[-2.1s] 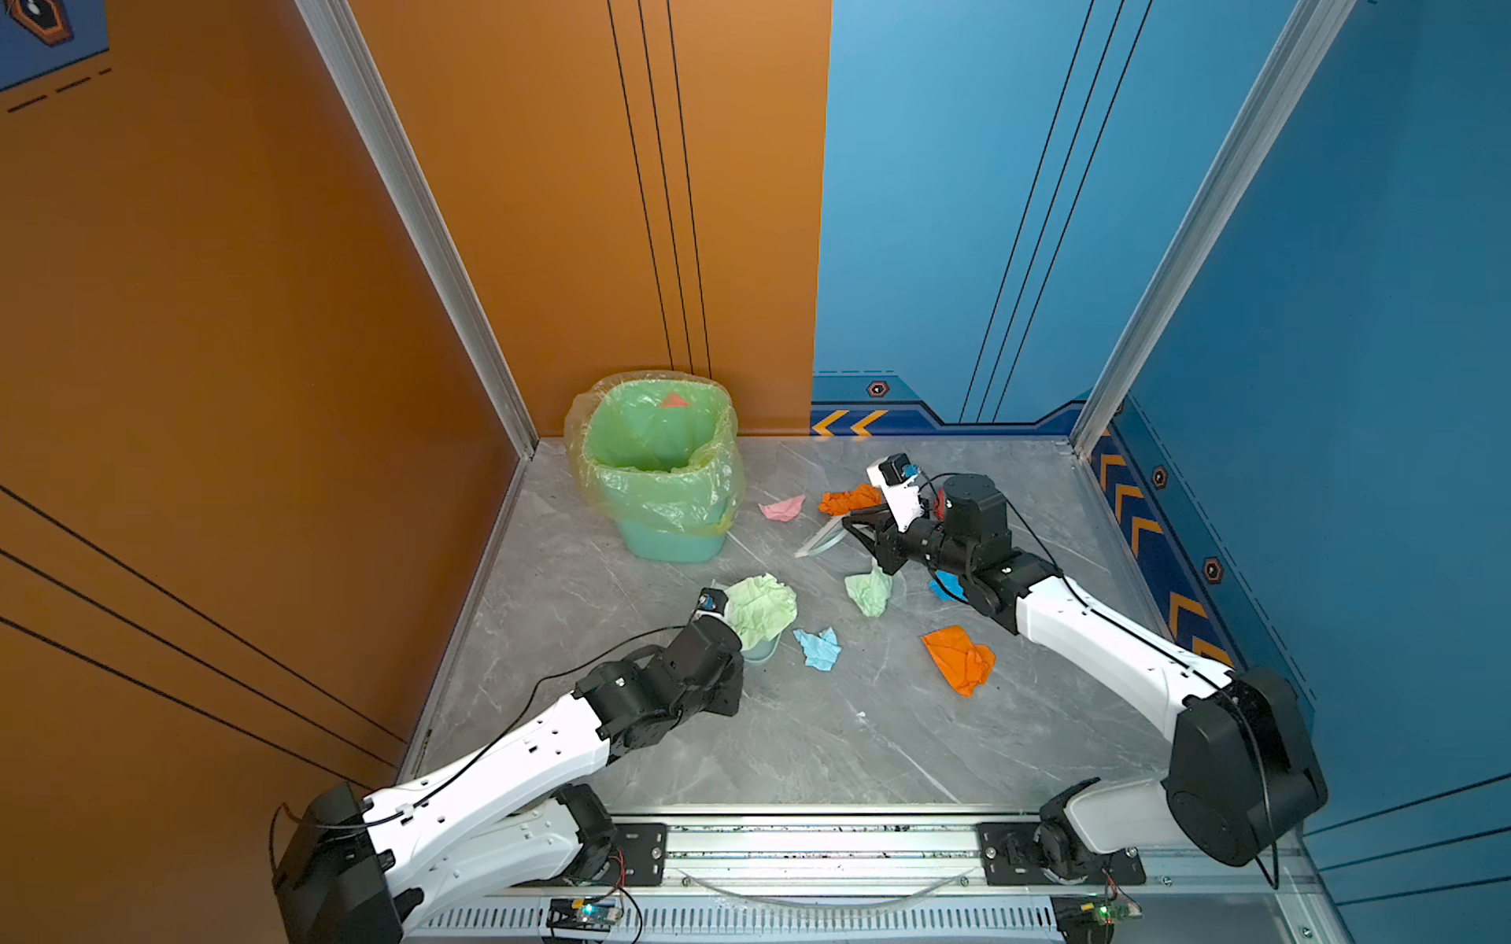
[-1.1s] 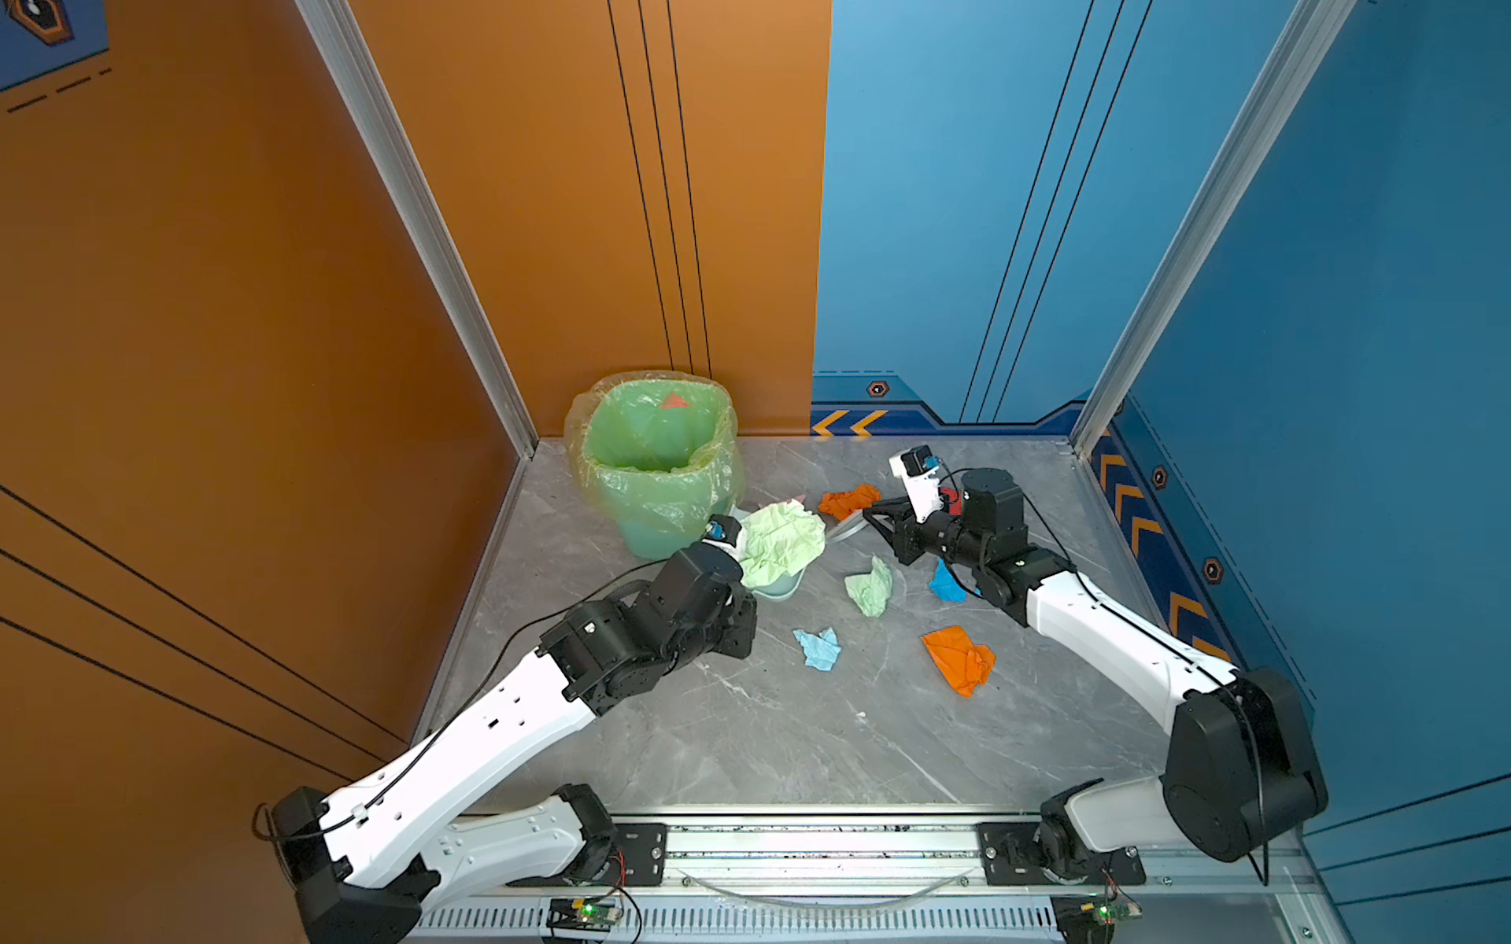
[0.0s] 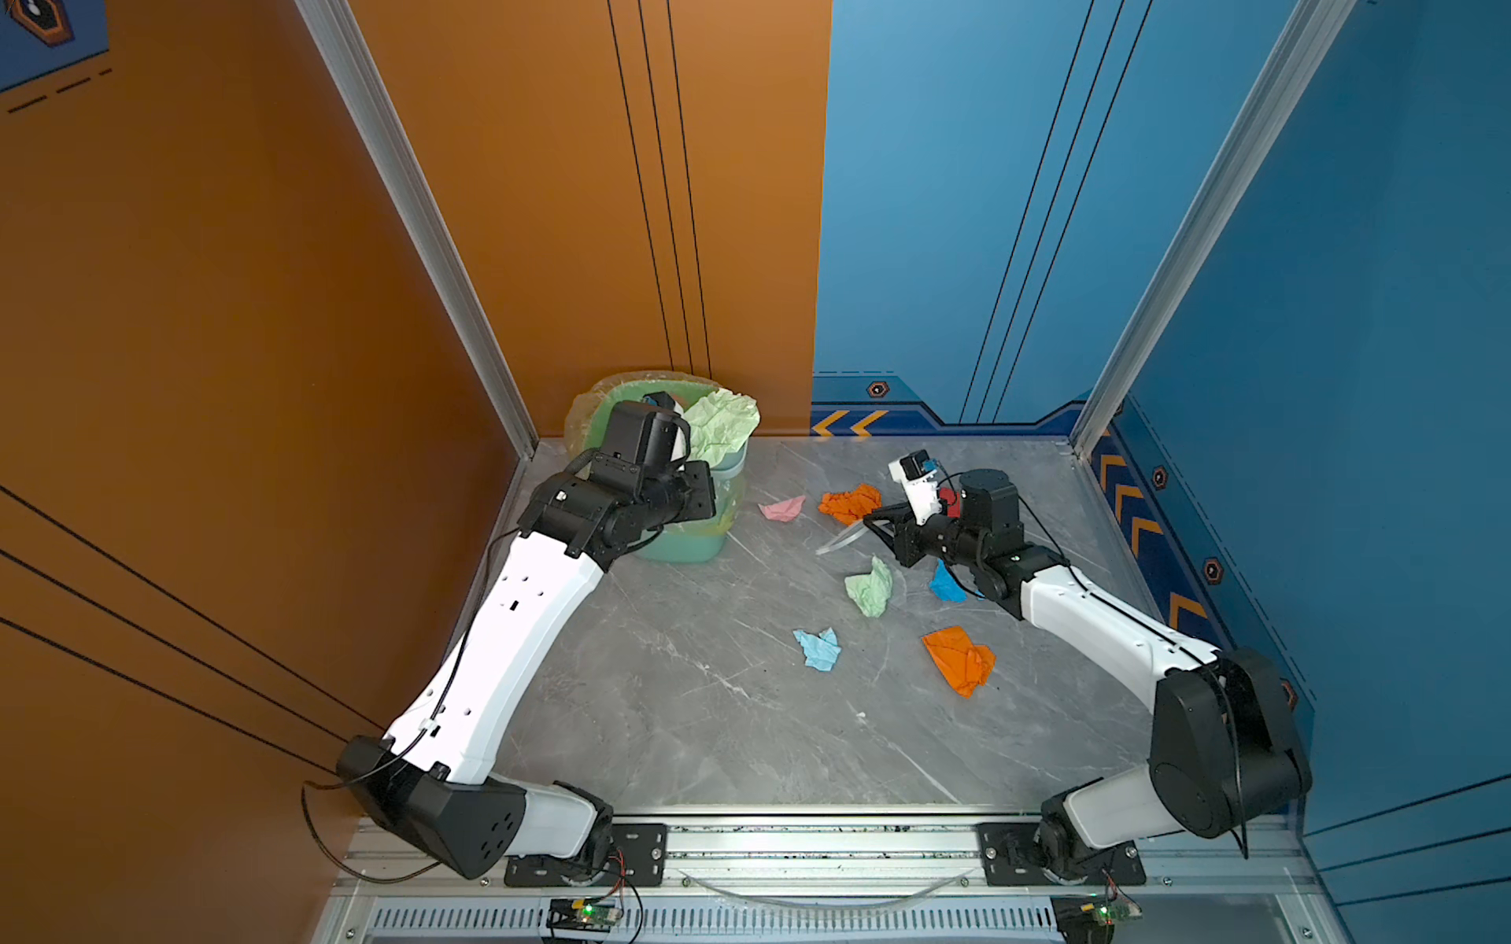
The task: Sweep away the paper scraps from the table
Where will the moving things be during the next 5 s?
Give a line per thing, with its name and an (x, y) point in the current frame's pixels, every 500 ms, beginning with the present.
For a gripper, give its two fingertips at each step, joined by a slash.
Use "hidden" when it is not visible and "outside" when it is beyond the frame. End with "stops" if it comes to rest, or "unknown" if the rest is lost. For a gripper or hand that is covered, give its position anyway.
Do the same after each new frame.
pale blue dustpan: (711, 448) (680, 426) (685, 409) (702, 392) (705, 378) (702, 369) (693, 357) (686, 347) (693, 358) (714, 404) (730, 493)
small hand brush: (855, 531) (854, 531) (852, 529) (851, 529) (847, 531) (845, 531) (843, 533) (841, 537) (841, 548) (833, 594) (819, 647)
large light green paper: (720, 422) (684, 405) (684, 392) (700, 378) (702, 363) (696, 351) (671, 353) (640, 361) hidden hidden hidden
robot's left gripper: (695, 487)/(708, 485) (675, 465)/(685, 460) (681, 448)/(688, 441) (699, 433)/(703, 425) (706, 414)/(708, 405) (706, 408)/(705, 399) (704, 400)/(701, 390) (699, 391)/(693, 382) (709, 398)/(706, 389) (720, 451)/(728, 446) (717, 536)/(728, 535)
robot's right gripper: (866, 518)/(872, 514) (865, 517)/(872, 513) (865, 515)/(871, 511) (864, 515)/(871, 511) (861, 516)/(867, 512) (858, 518)/(865, 513) (854, 520)/(860, 515) (850, 525)/(856, 520) (853, 532)/(860, 527) (835, 573)/(840, 567) (824, 630)/(829, 624)

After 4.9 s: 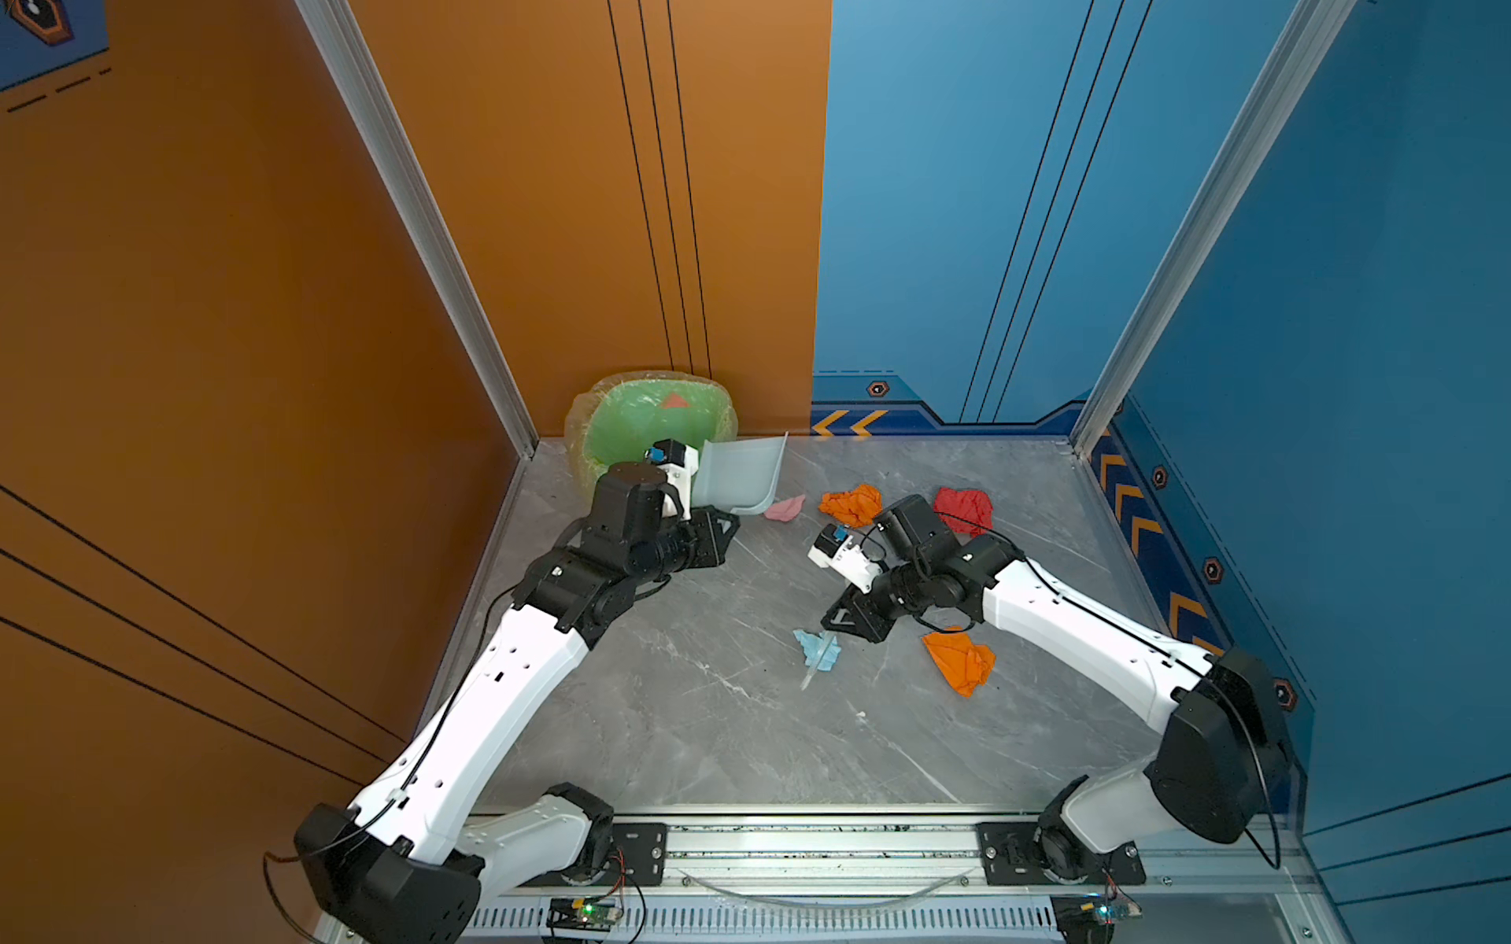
pale blue dustpan: (734, 479) (715, 550) (720, 604) (746, 642) (756, 645) stops
small hand brush: (822, 649) (810, 640) (798, 566) (817, 529) (798, 502) (788, 503) (790, 527) (789, 552) (802, 551) (807, 563) (796, 583)
light blue paper scrap: (817, 649) (812, 644) (796, 562) (793, 559) (793, 559) (793, 559) (796, 564) (804, 576) (805, 578) (803, 580) (793, 588)
pink paper scrap: (781, 507) (781, 507) (781, 507) (781, 507) (781, 507) (780, 511) (777, 530) (777, 564) stops
robot's left gripper: (727, 523)/(738, 522) (703, 595)/(715, 595) (704, 647)/(716, 647) (715, 676)/(727, 679) (730, 678)/(741, 681) (739, 674)/(750, 677) stops
robot's right gripper: (825, 624)/(830, 617) (811, 616)/(817, 610) (802, 549)/(808, 544) (818, 513)/(824, 508) (803, 474)/(810, 470) (791, 483)/(799, 479) (802, 516)/(809, 511) (792, 540)/(799, 535) (817, 531)/(825, 527) (819, 541)/(827, 537) (806, 559)/(813, 555)

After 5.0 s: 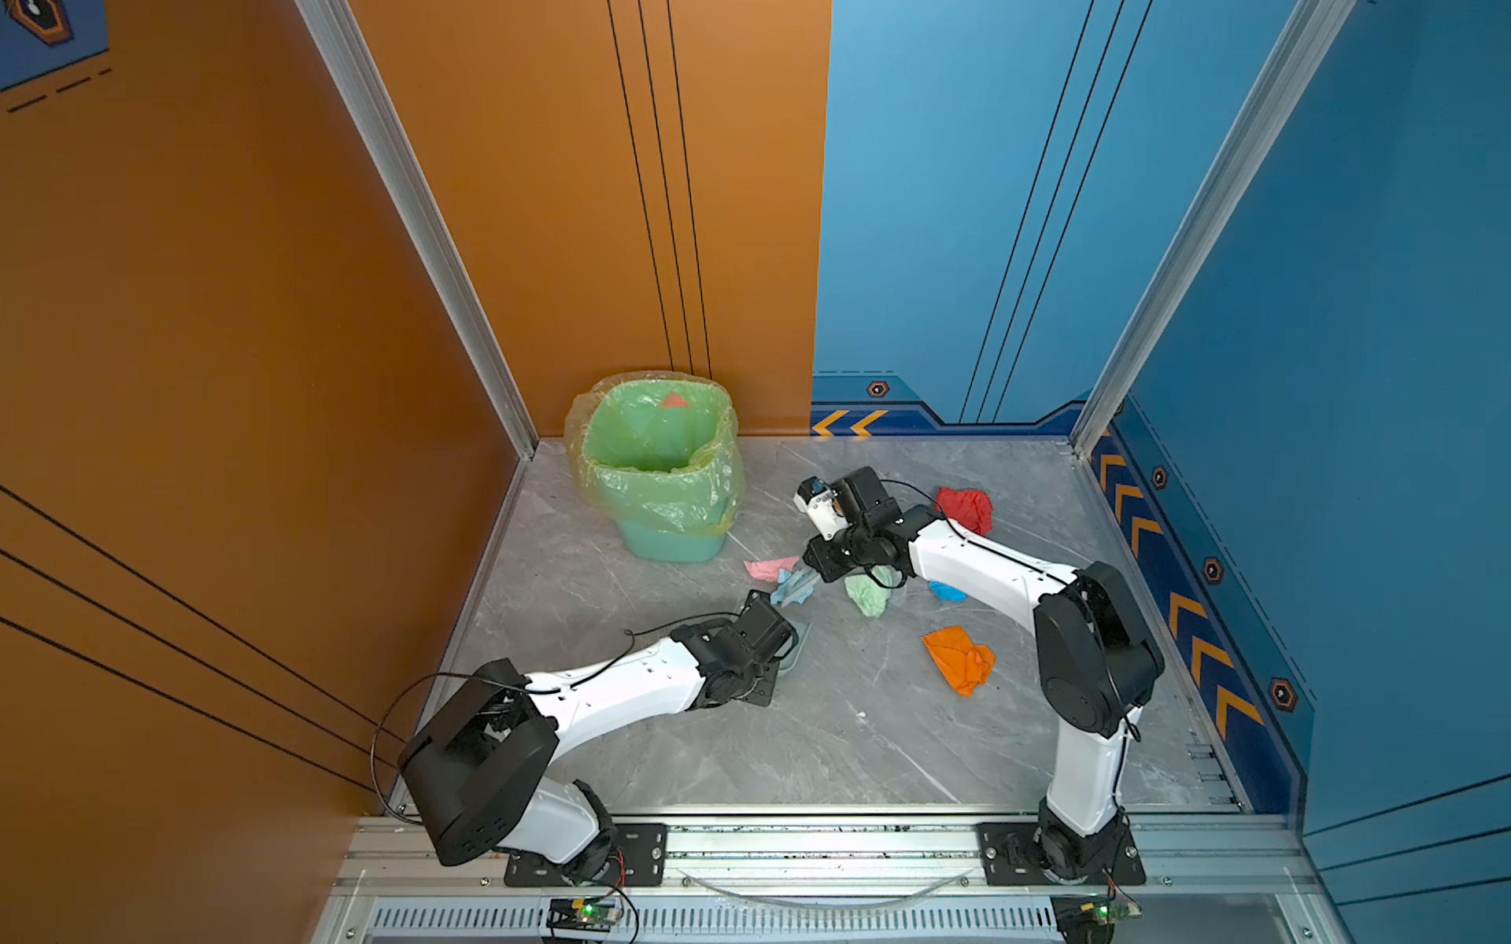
pale blue dustpan: (765, 640) (761, 642) (756, 646) (757, 647) (758, 647) (756, 650) (755, 658) (755, 669) stops
small hand brush: (796, 583) (792, 577) (785, 564) (785, 583) (786, 609) (789, 584) (793, 564) (793, 586) (781, 621) (783, 640) (803, 605)
light blue paper scrap: (793, 588) (785, 597) (782, 601) (778, 615) (774, 632) (771, 637) (767, 644) (764, 657) (762, 672) (759, 689) (770, 686)
pink paper scrap: (770, 566) (769, 563) (768, 562) (767, 580) (767, 602) (770, 605) (772, 614) (774, 626) (776, 654) (786, 675) (801, 671)
robot's left gripper: (746, 674)/(757, 677) (744, 675)/(755, 678) (738, 681)/(749, 684) (733, 684)/(744, 687) (737, 684)/(748, 687) (737, 685)/(748, 687) (733, 693)/(744, 696) (728, 708)/(740, 711) stops
robot's right gripper: (806, 559)/(813, 555) (813, 540)/(820, 536) (795, 537)/(803, 534) (800, 555)/(808, 550) (781, 592)/(787, 586) (795, 575)/(801, 569) (801, 544)/(809, 539) (801, 557)/(808, 552) (776, 607)/(782, 600) (779, 626)/(784, 618) (799, 590)/(806, 584)

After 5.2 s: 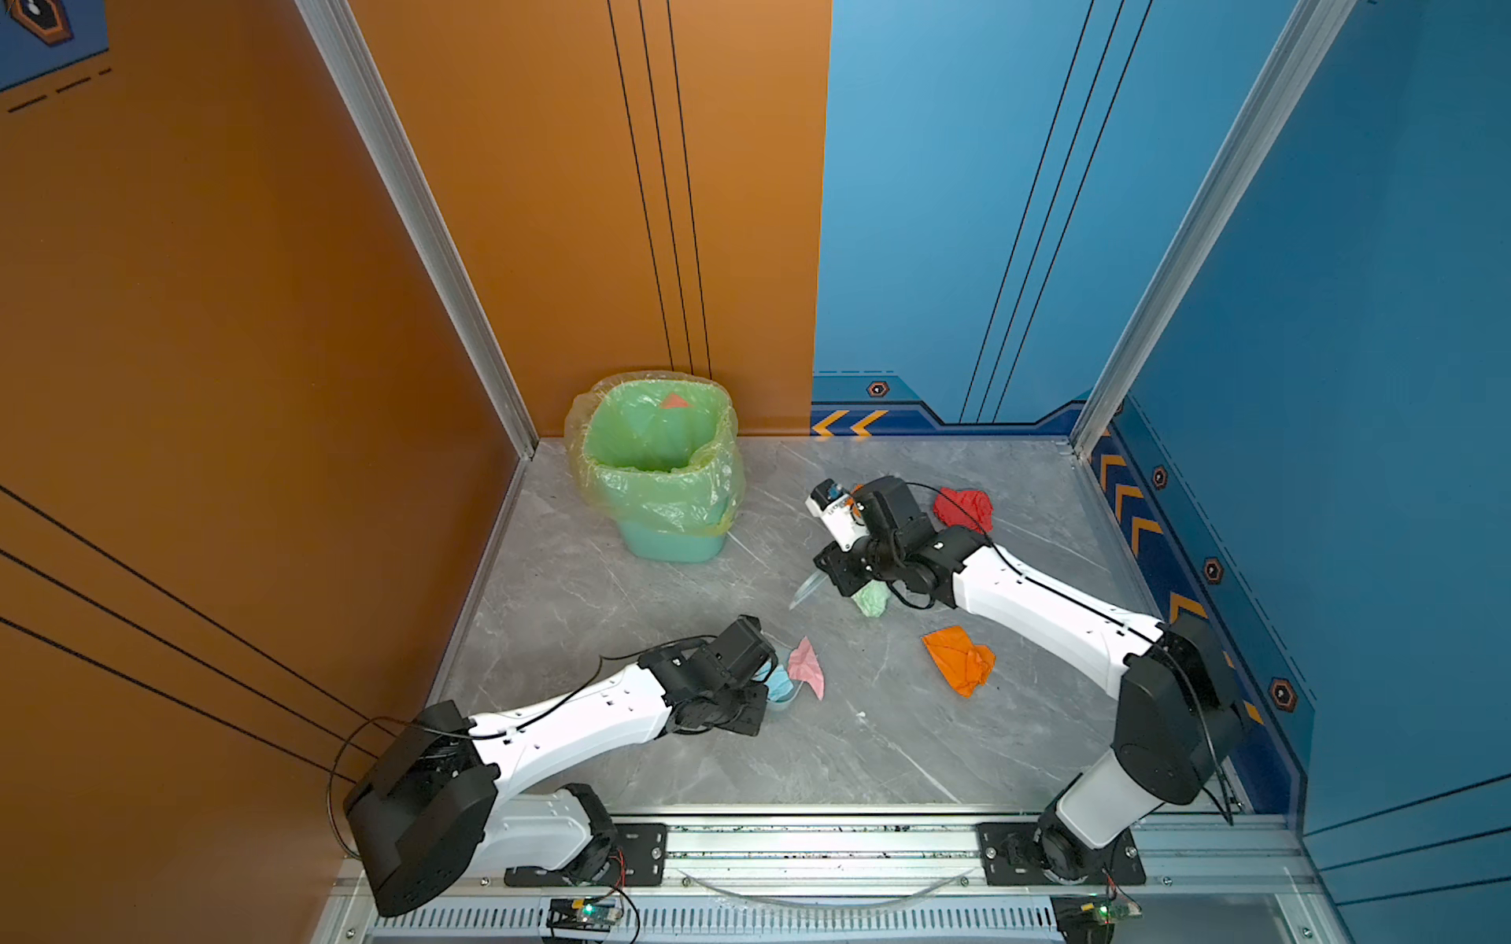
pale blue dustpan: (763, 675) (766, 641) (750, 580) (725, 505) (685, 449) (676, 424) (687, 408) (688, 391) (679, 377) (667, 391) (673, 408)
small hand brush: (815, 583) (857, 551) (878, 541) (888, 543) (888, 543) (885, 545) (879, 547) (876, 545) (876, 543) (876, 542) (885, 552)
light blue paper scrap: (774, 684) (776, 647) (757, 586) (727, 512) (691, 451) (676, 422) (679, 408) (681, 392) (672, 380) (655, 396) (656, 417)
pink paper scrap: (805, 668) (810, 624) (792, 556) (763, 477) (720, 415) (701, 385) (701, 371) hidden hidden hidden hidden
robot's left gripper: (744, 707)/(755, 710) (756, 680)/(767, 682) (744, 630)/(755, 633) (708, 549)/(721, 550) (673, 482)/(684, 480) (672, 458)/(680, 452) (686, 440)/(691, 432) (687, 427)/(689, 418) (684, 412)/(684, 403) (671, 429)/(671, 420) (672, 455)/(674, 447)
robot's right gripper: (817, 562)/(824, 556) (866, 528)/(875, 524) (899, 521)/(908, 519) stops

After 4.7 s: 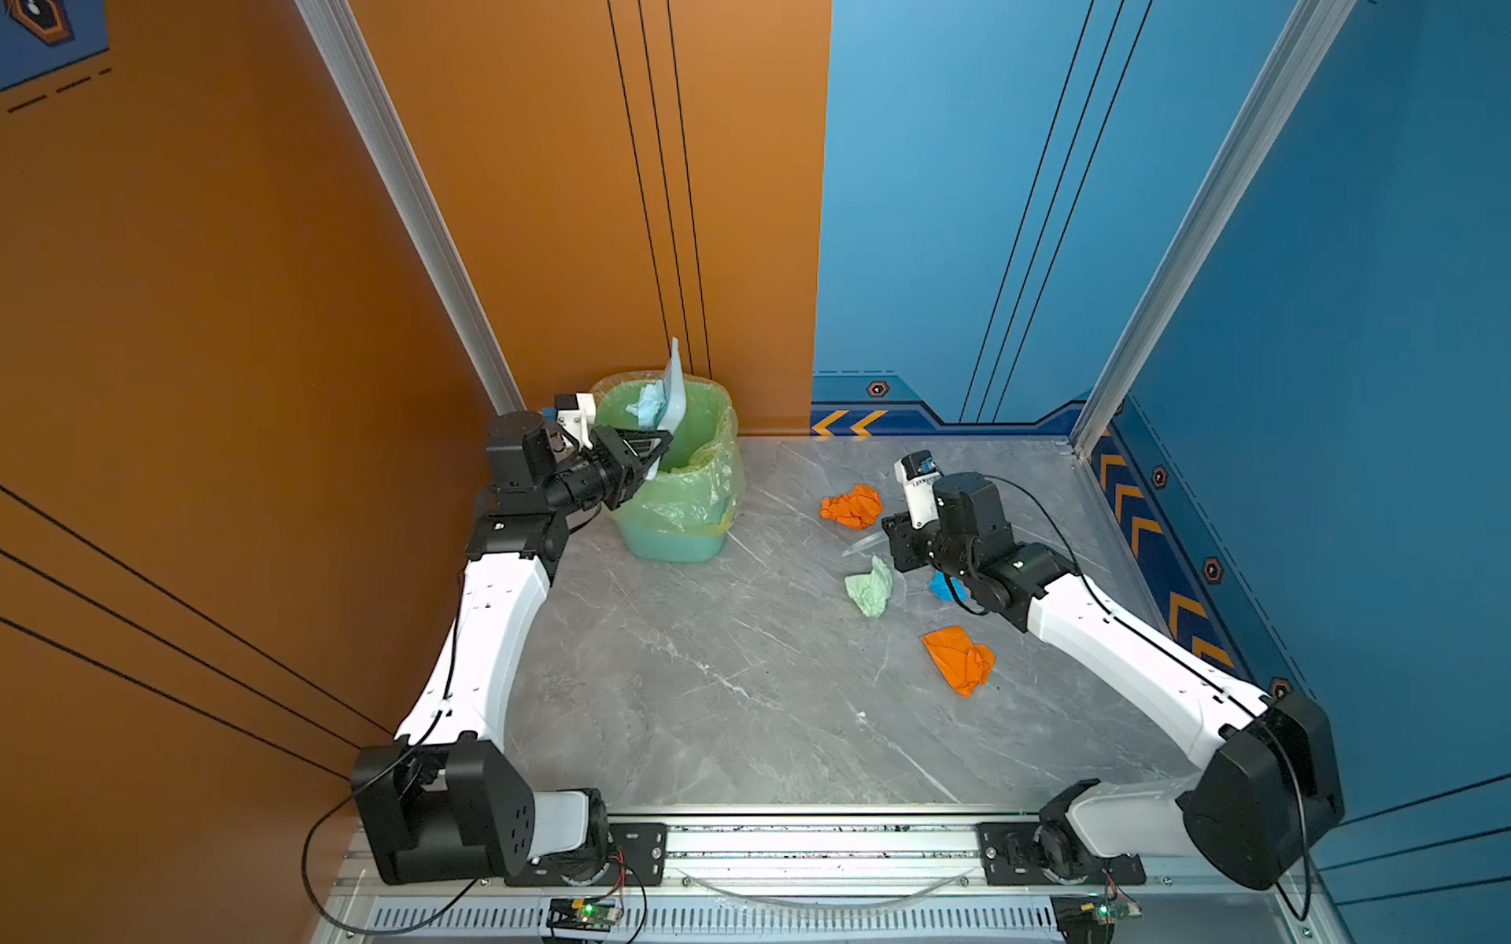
pale blue dustpan: (668, 401) (676, 401) (678, 363) (692, 378) (737, 462) (765, 557) (784, 624) (795, 650) (806, 647) stops
small hand brush: (876, 543) (889, 555) (893, 557) (898, 559) (912, 558) (912, 557) (905, 558) (894, 566) (876, 584) (857, 602) (888, 564)
small light green paper scrap: (869, 588) (869, 588) (869, 588) (869, 588) (869, 588) (869, 588) (869, 588) (861, 597) (840, 619) (819, 642) (824, 635)
robot's left gripper: (666, 445)/(669, 437) (678, 444)/(678, 436) (690, 407)/(687, 399) (701, 415)/(698, 407) (753, 489)/(762, 486) (745, 598)/(755, 600) (747, 665)/(757, 670) (766, 676)/(776, 681) (783, 670)/(793, 676) stops
robot's right gripper: (885, 523)/(895, 520) (899, 542)/(909, 539) (900, 541)/(910, 539) (904, 543)/(913, 540) (925, 542)/(936, 540) (928, 549)/(938, 549) (922, 539)/(933, 539) (924, 545)/(934, 545) (890, 566)/(900, 564) (862, 582)/(871, 579) (897, 549)/(906, 547)

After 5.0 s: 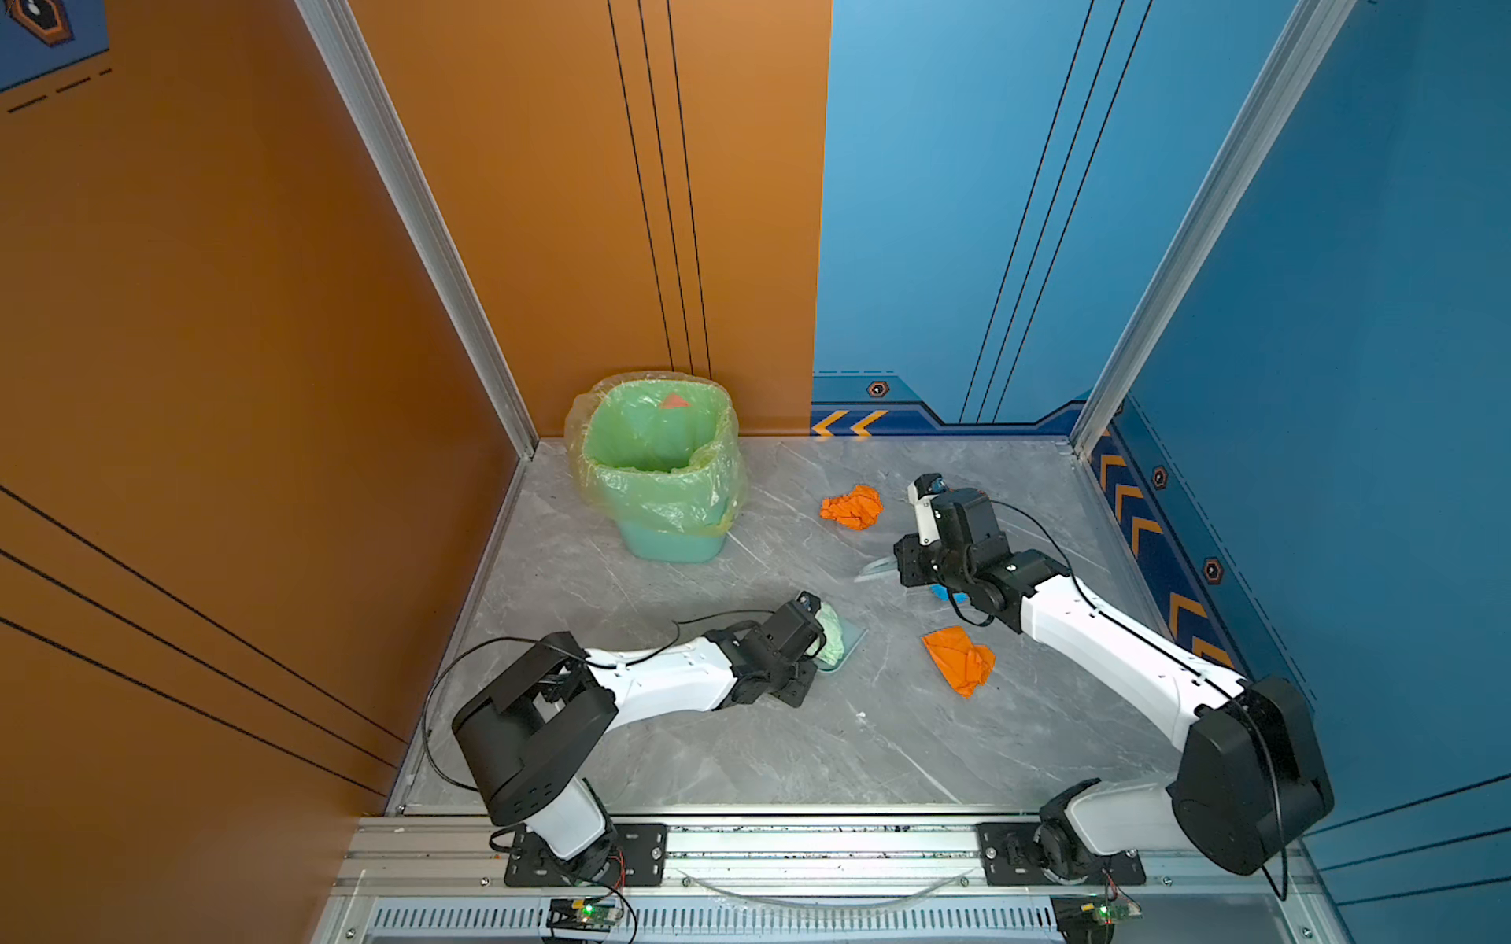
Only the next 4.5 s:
pale blue dustpan: (817, 642) (825, 605) (813, 543) (737, 471) (682, 435) (682, 425) (685, 411) (694, 396) (687, 370) (699, 421)
small hand brush: (888, 564) (913, 561) (922, 559) (917, 569) (913, 569) (911, 569) (909, 569) (909, 569) (909, 560) (906, 508)
small light green paper scrap: (824, 635) (826, 599) (809, 540) (732, 471) (677, 428) (675, 420) (661, 413) hidden hidden hidden
robot's left gripper: (792, 667)/(801, 672) (793, 642)/(803, 648) (781, 580)/(792, 585) (704, 509)/(716, 512) (659, 471)/(671, 470) (671, 464)/(681, 461) (677, 446)/(683, 440) (688, 431)/(691, 422) (683, 413)/(686, 406) (703, 463)/(712, 460)
robot's right gripper: (897, 549)/(906, 547) (937, 538)/(946, 539) (935, 544)/(944, 545) (932, 555)/(941, 556) (929, 555)/(937, 556) (928, 554)/(936, 555) (925, 555)/(933, 556) (925, 555)/(933, 557) (925, 547)/(933, 548) (923, 496)/(932, 497)

